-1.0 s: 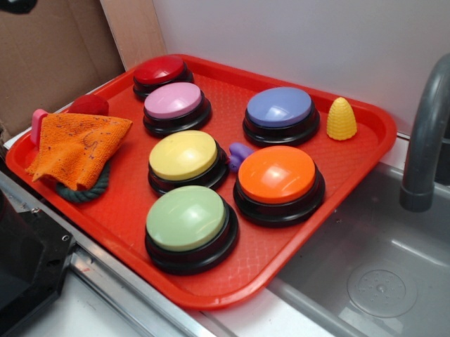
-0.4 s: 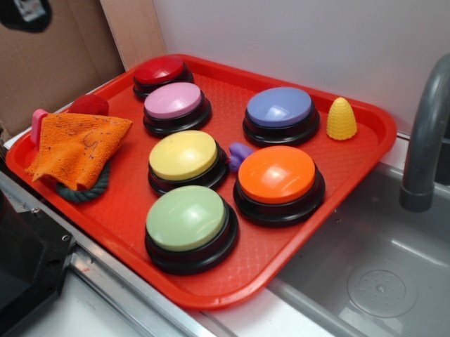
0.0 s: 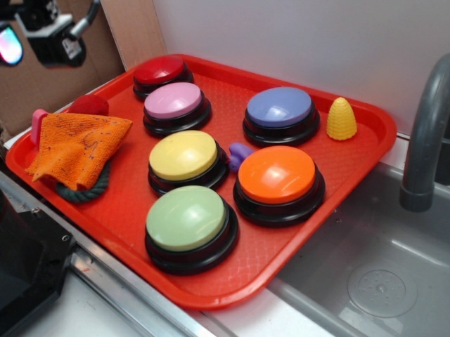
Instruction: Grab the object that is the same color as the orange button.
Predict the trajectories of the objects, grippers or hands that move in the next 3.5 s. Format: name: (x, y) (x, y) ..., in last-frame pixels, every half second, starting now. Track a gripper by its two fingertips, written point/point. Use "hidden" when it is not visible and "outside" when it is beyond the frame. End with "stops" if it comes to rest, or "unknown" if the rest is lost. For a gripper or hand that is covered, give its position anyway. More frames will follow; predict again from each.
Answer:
orange cloth: (77, 149) (77, 149) (77, 150) (75, 153) (73, 156) (67, 149) (49, 116) (53, 76)
robot's right gripper: (17, 63)/(69, 63) (37, 123)/(94, 117) (74, 147)/(126, 143) (75, 159)/(124, 151) (84, 156)/(110, 152) (87, 151)/(102, 150) (71, 101)/(85, 104) (82, 70)/(93, 73)

